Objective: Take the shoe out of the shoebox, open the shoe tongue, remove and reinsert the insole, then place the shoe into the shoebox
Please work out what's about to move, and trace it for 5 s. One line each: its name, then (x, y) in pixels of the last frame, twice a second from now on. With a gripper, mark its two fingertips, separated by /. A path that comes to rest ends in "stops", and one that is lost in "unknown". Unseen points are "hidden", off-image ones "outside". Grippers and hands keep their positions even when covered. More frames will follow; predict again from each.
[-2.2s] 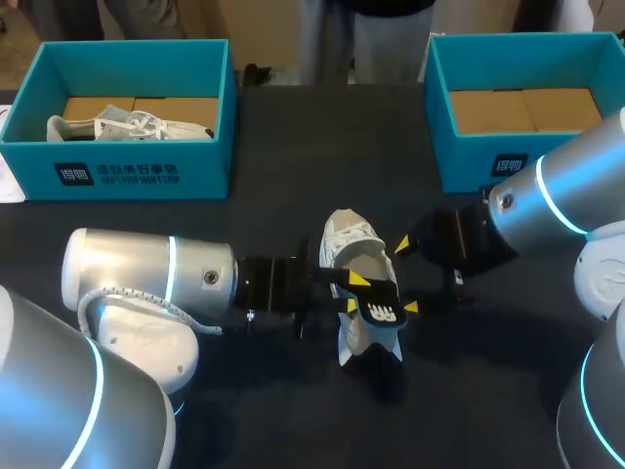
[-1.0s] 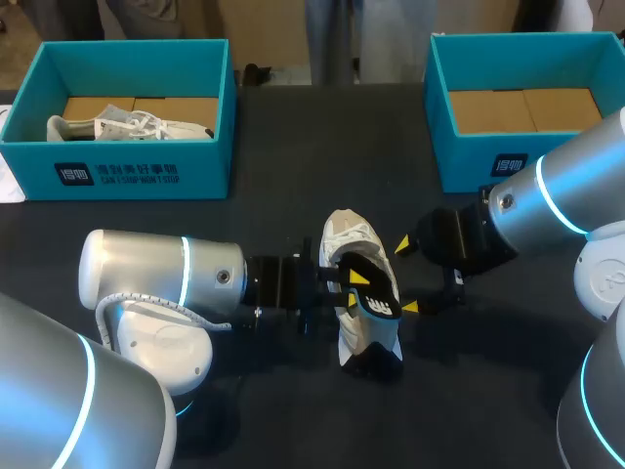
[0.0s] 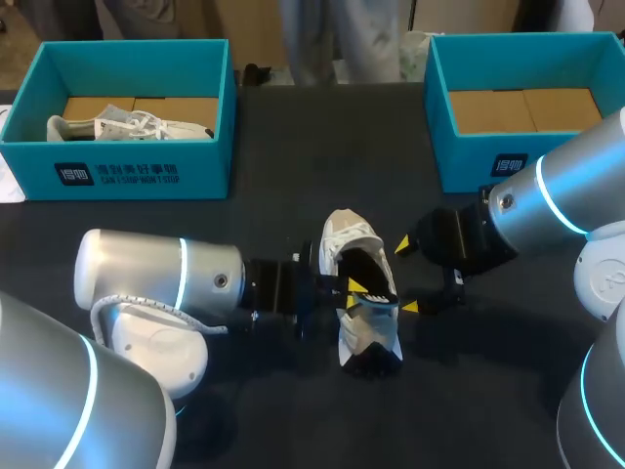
robot's left gripper: (365, 295)/(364, 297) (367, 289)/(367, 293) (369, 285)/(368, 300) (362, 295)/(362, 297) (367, 283)/(365, 297) (373, 294)/(371, 305) (368, 299)/(367, 301) (361, 298)/(360, 300) (368, 288)/(364, 310) stops

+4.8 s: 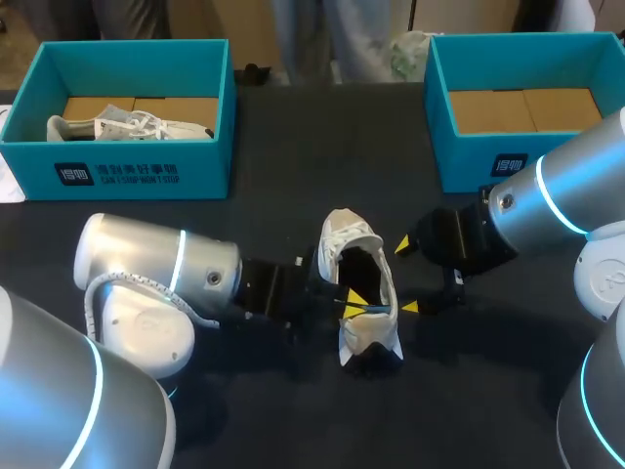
robot's left gripper: (365, 307)/(365, 309) (372, 286)/(366, 310) (358, 271)/(349, 304) (341, 252)/(324, 287) (329, 228)/(290, 274) (331, 227)/(286, 269) (331, 233)/(284, 272) (335, 231)/(280, 260) (340, 215)/(299, 229) (335, 235)/(334, 235) (350, 252)/(349, 252)
robot's right gripper: (408, 308)/(401, 258) (408, 308)/(401, 258) (408, 308)/(401, 258) (408, 308)/(401, 258) (408, 308)/(401, 258) (427, 291)/(425, 242) (465, 266)/(459, 220) (497, 250)/(484, 205) (508, 242)/(490, 193) stops

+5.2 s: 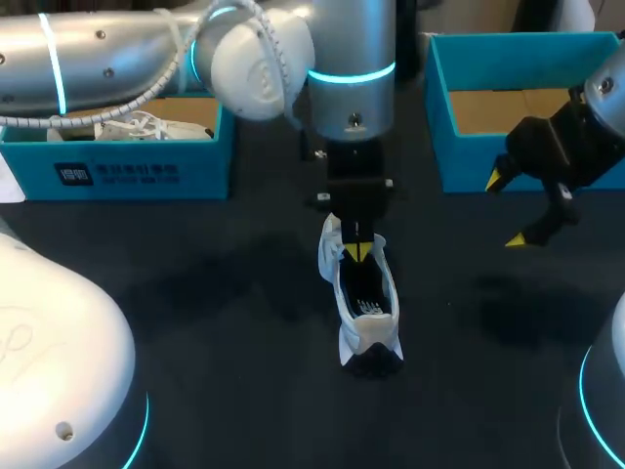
robot's left gripper: (359, 258)/(358, 258) (364, 286)/(363, 286) (360, 302)/(360, 302) (368, 307)/(367, 307) (369, 322)/(368, 322) (373, 310)/(373, 310) (373, 320)/(372, 320) (369, 297)/(368, 297) (366, 273)/(354, 277) (384, 270)/(334, 282) (388, 271)/(335, 282)

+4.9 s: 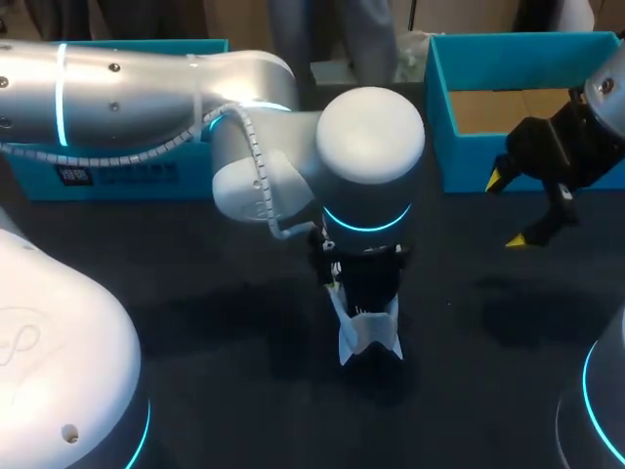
robot's left gripper: (386, 271)/(333, 282) (387, 253)/(334, 266) (377, 214)/(337, 223) (367, 247)/(349, 250) (363, 267)/(348, 269) (365, 263)/(355, 265) (369, 265)/(353, 270) (367, 246)/(335, 266) (364, 244)/(321, 277) (355, 255)/(335, 303) (362, 283)/(371, 337)

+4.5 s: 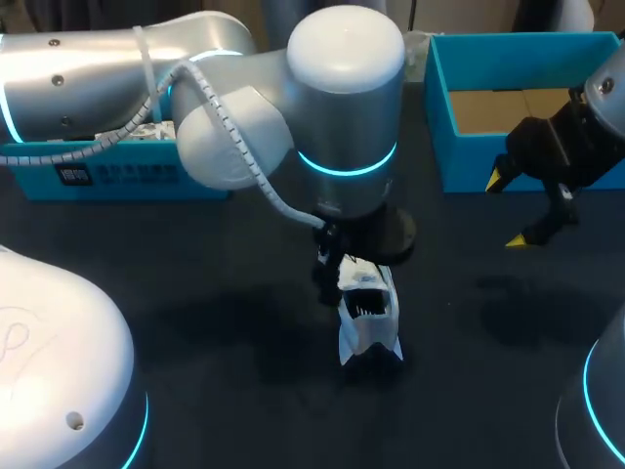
white sneaker: (361, 291) (361, 291) (361, 291) (361, 291) (361, 291) (355, 277) (344, 254) (341, 224) (337, 198) (307, 178) (259, 160)
robot's left gripper: (355, 255)/(335, 303) (362, 283)/(371, 337) (365, 302)/(372, 355) (372, 319)/(380, 365) (370, 333)/(377, 368) (371, 351)/(373, 359) (356, 327)/(357, 336) (345, 286)/(346, 295) (334, 250)/(333, 259) (319, 251)/(319, 260) (251, 221)/(250, 230)

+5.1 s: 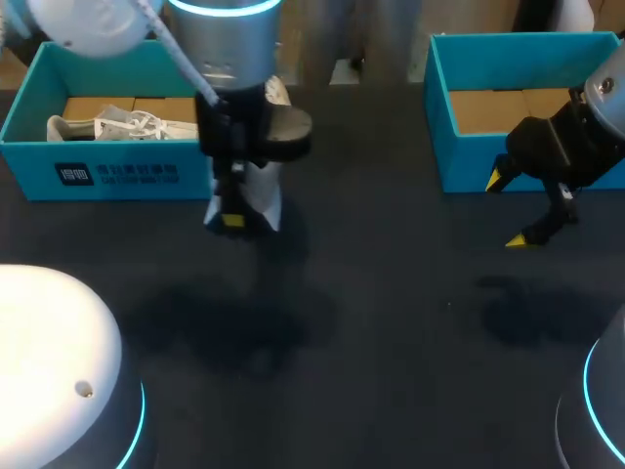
white sneaker: (250, 156) (185, 135) (120, 114) (61, 90) (29, 70) (26, 61) (23, 52) (23, 34) (36, 21) (54, 14) (61, 13)
robot's left gripper: (237, 216)/(235, 224) (170, 198)/(168, 206) (100, 176)/(98, 184) (43, 150)/(41, 157) (12, 126)/(9, 133) (12, 109)/(10, 115) (12, 108)/(10, 114) (9, 81)/(6, 87) (21, 62)/(19, 68) (40, 52)/(38, 57) (43, 49)/(41, 54)

